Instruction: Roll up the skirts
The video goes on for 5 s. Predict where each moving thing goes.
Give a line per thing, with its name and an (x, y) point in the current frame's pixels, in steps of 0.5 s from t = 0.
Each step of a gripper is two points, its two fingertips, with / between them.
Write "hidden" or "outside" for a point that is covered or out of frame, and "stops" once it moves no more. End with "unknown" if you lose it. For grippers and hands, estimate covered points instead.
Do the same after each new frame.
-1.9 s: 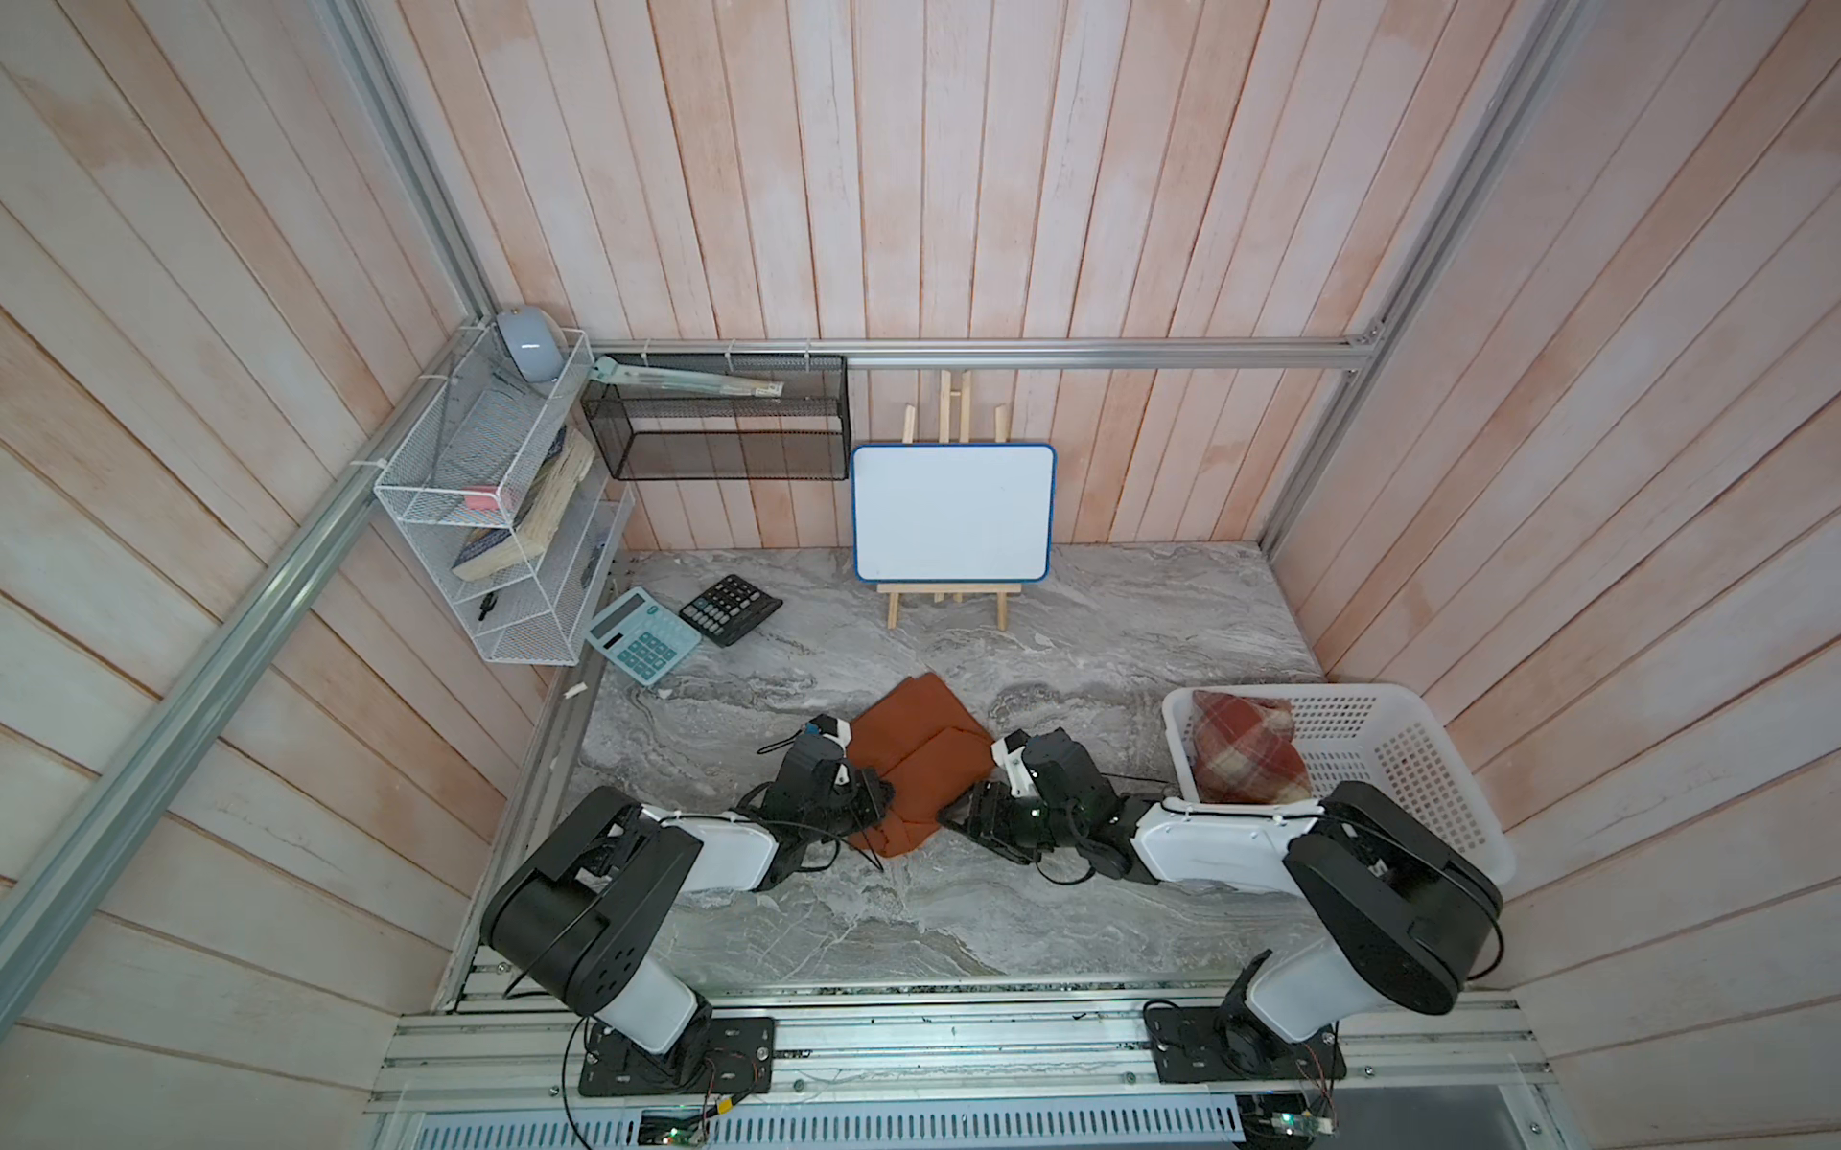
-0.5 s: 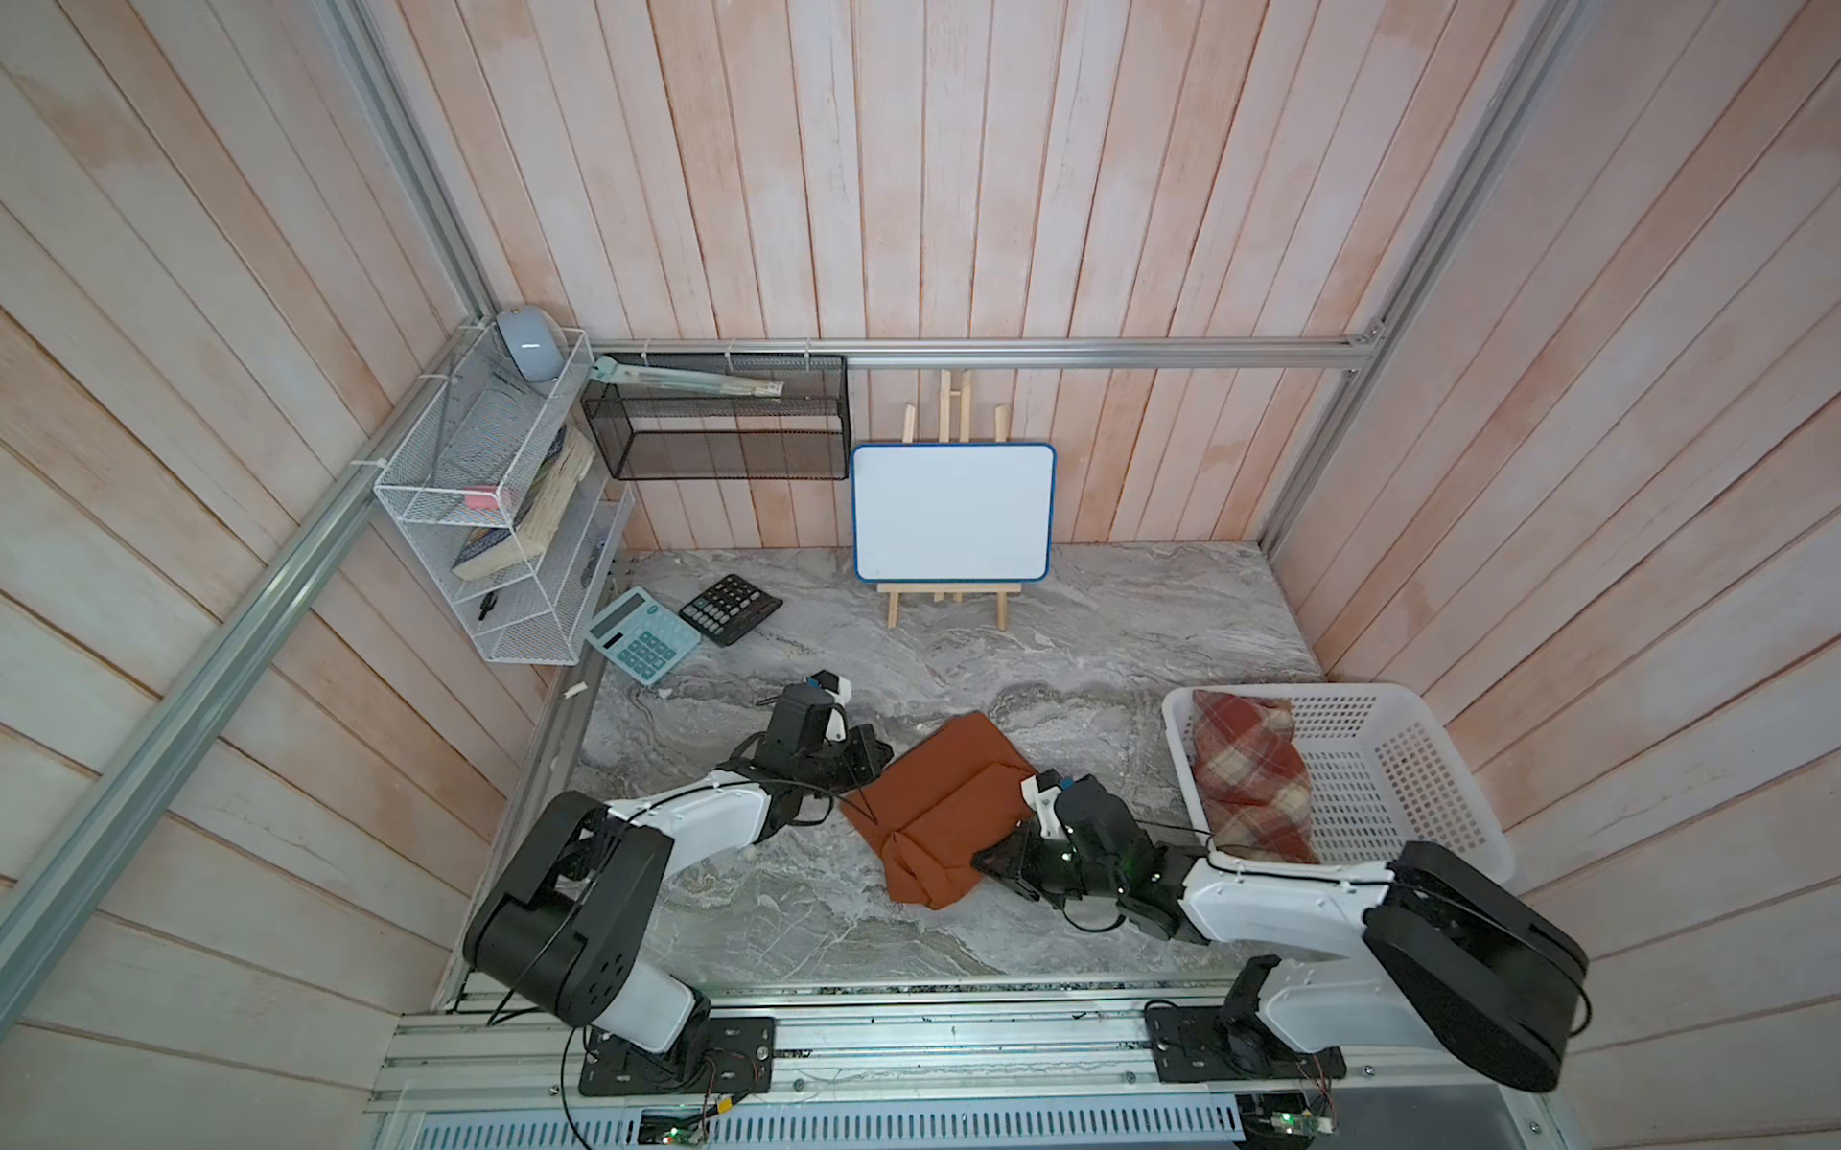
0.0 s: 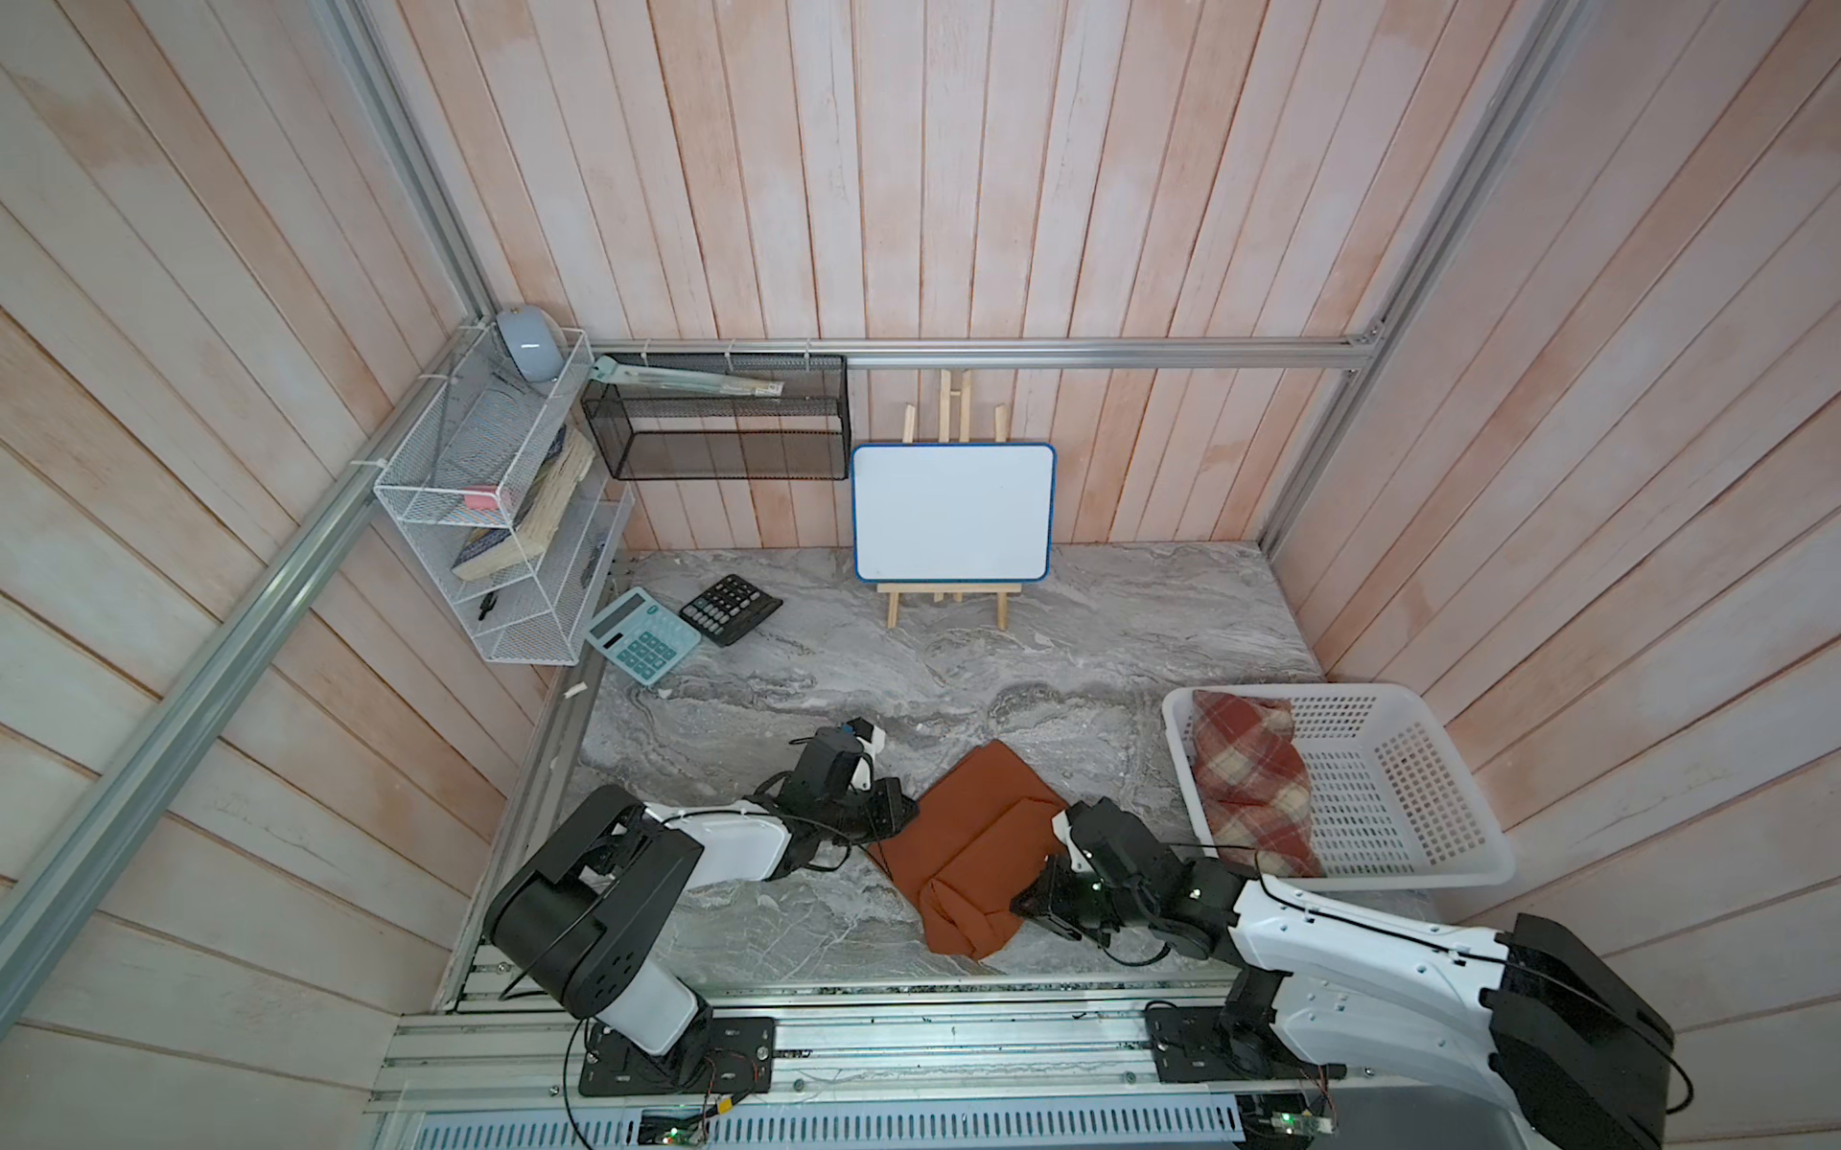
rust orange skirt: (975, 845) (968, 835) (958, 825) (943, 817) (930, 811) stops
robot's left gripper: (917, 811)/(917, 811) (927, 822)/(927, 822) (931, 821)/(931, 821) (929, 823)/(929, 823) (880, 836)/(880, 836) (880, 818)/(880, 818) (904, 813)/(904, 813) (888, 852)/(888, 852) stops
robot's right gripper: (1014, 906)/(1017, 908) (990, 866)/(1007, 875) (966, 830)/(986, 837) (920, 810)/(939, 816) (895, 807)/(911, 812) (882, 816)/(895, 819) (880, 825)/(887, 827) (894, 785)/(902, 788) (904, 770)/(910, 774) (905, 741)/(925, 749) (965, 811)/(999, 819)

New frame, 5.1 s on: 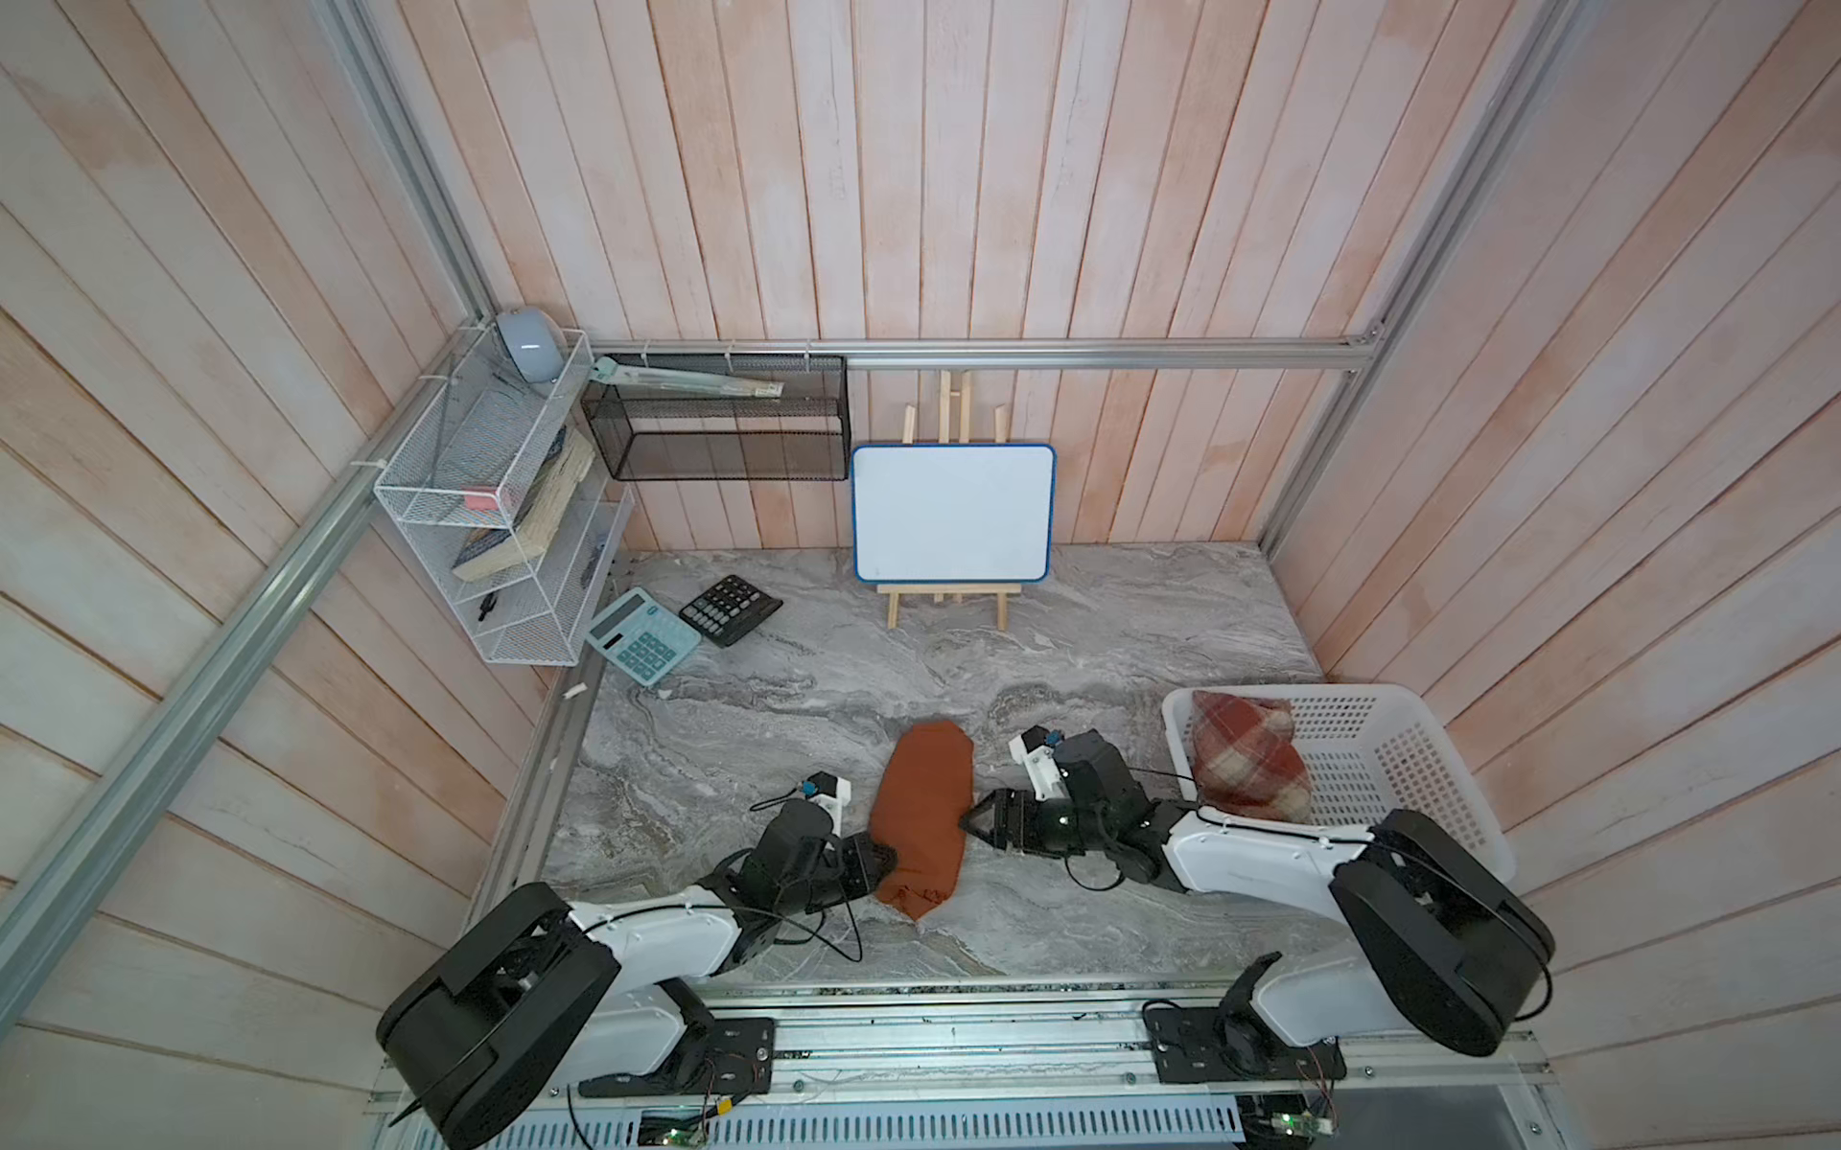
rust orange skirt: (923, 816) (920, 816) (910, 819) (939, 778) (1080, 738) (1205, 704) (1210, 679) (1208, 670) (1202, 670) (1184, 672) (1106, 691)
white plastic basket: (1335, 785) (1335, 785) (1335, 785) (1335, 785) (1335, 785) (1335, 785) (1335, 785) (1335, 785) (1320, 789) (1211, 768) (1067, 772)
red plaid rolled skirt: (1251, 779) (1251, 779) (1251, 779) (1251, 779) hidden (1251, 779) (1251, 779) (1251, 779) (1239, 783) (1134, 768) (995, 772)
robot's left gripper: (895, 858)/(895, 858) (896, 858)/(896, 858) (899, 862)/(899, 862) (863, 792)/(889, 787) (908, 787)/(936, 783) (1079, 785)/(1097, 775) (1143, 787)/(1170, 775) (1196, 807)/(1221, 800) (1201, 792)/(1204, 791) (1076, 786)/(1080, 785) (923, 791)/(927, 790)
robot's right gripper: (961, 822)/(995, 830) (914, 823)/(941, 830) (905, 832)/(909, 833) (917, 780)/(924, 780) (1088, 737)/(1096, 740) (1188, 705)/(1195, 710) (1202, 678)/(1209, 682) (1193, 674)/(1201, 677) (1188, 676)/(1195, 679) (1178, 677)/(1185, 679) (1086, 685)/(1095, 685)

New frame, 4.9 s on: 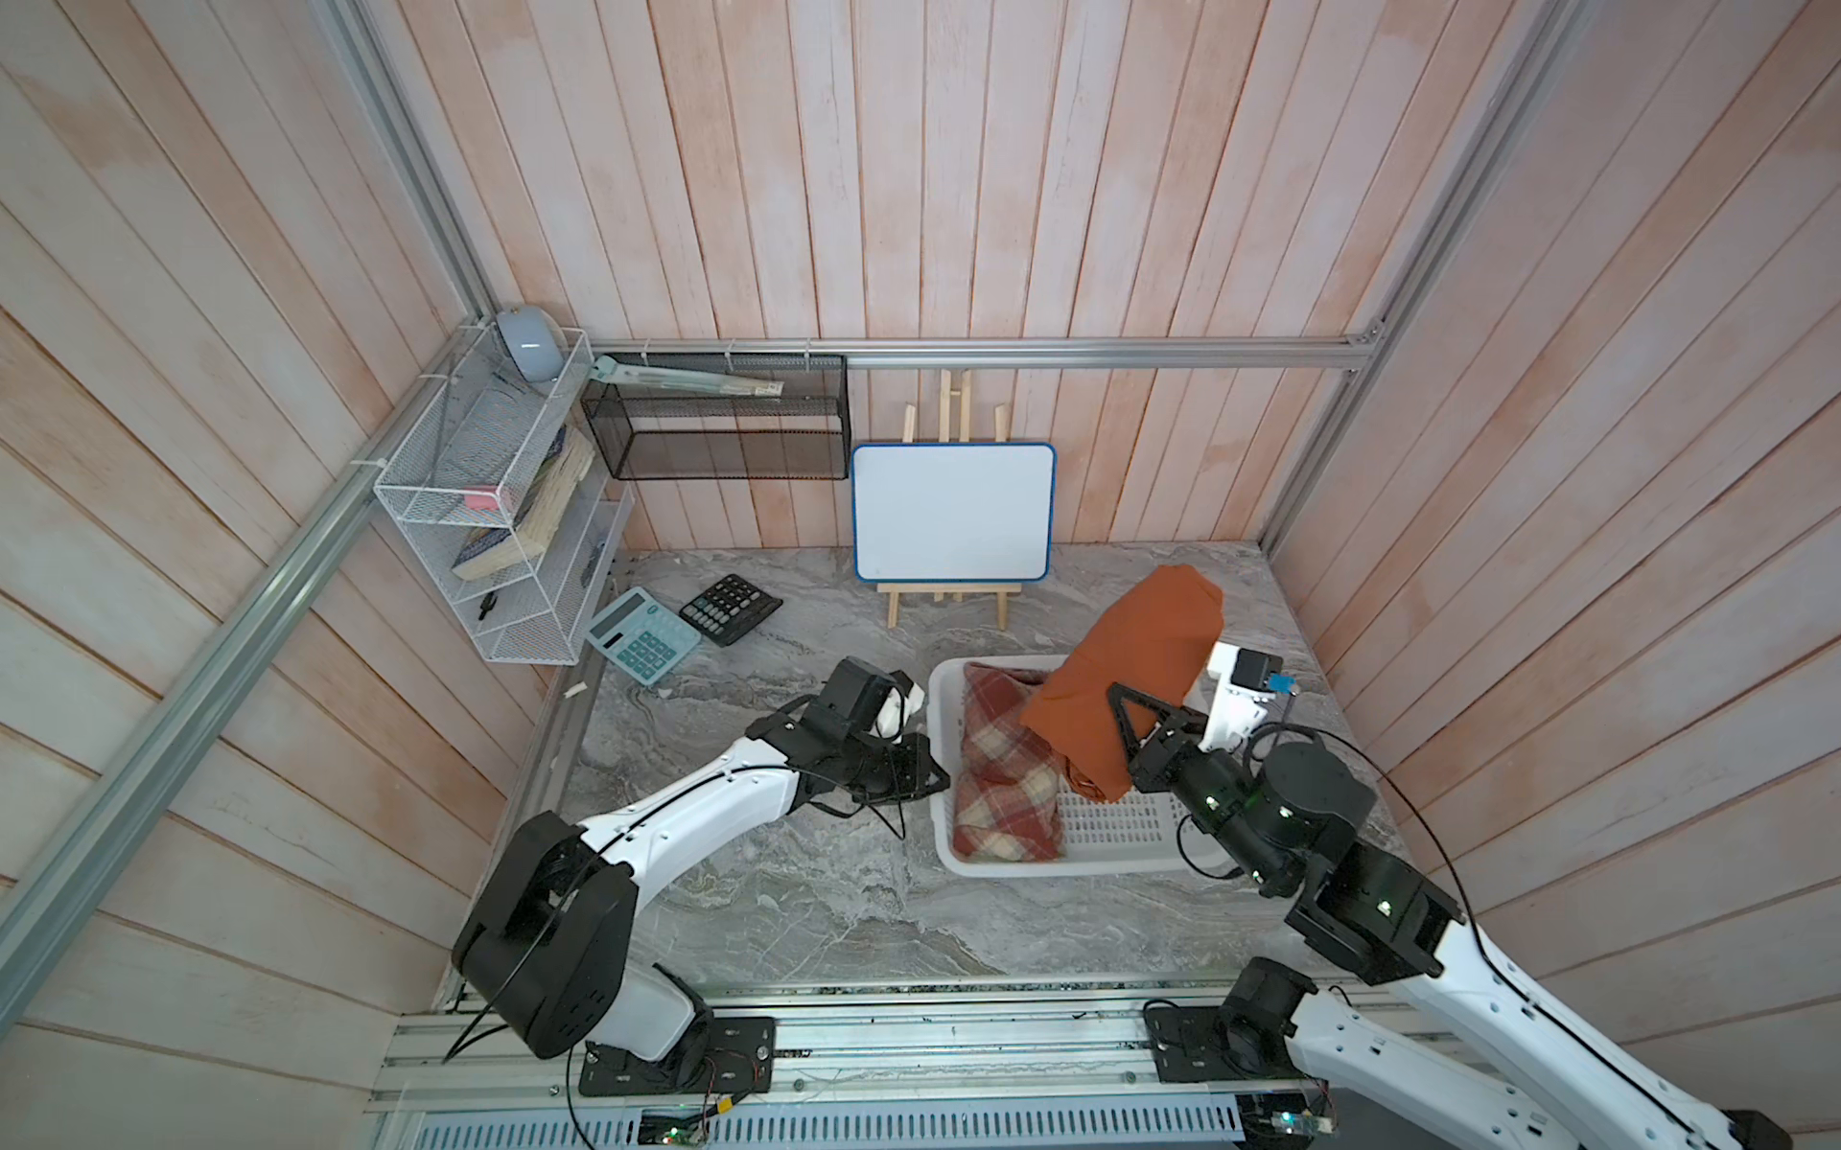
rust orange skirt: (1125, 678) (1033, 742) (1021, 781) (1014, 764) stops
white plastic basket: (1079, 765) (1021, 802) (992, 790) (982, 773) (979, 767) stops
red plaid rolled skirt: (1007, 765) (946, 799) (920, 787) (913, 772) stops
robot's left gripper: (942, 786)/(946, 785) (875, 814)/(880, 813) (846, 805)/(852, 804) (840, 792)/(845, 791) (839, 787)/(844, 786) (834, 783)/(839, 782) (810, 757)/(835, 753) (713, 634)/(791, 626) (682, 703)/(757, 697) (651, 701)/(729, 690) (657, 698)/(730, 686)
robot's right gripper: (1111, 687)/(1120, 688) (1034, 747)/(1038, 746) (1024, 782)/(1027, 783) (1012, 772)/(1018, 774) (1011, 781)/(1033, 782) (1015, 755)/(1052, 752) (1033, 747)/(1074, 742) (1082, 655)/(1158, 644) (1144, 638)/(1221, 636) (1162, 686)/(1235, 682) (1164, 709)/(1235, 711)

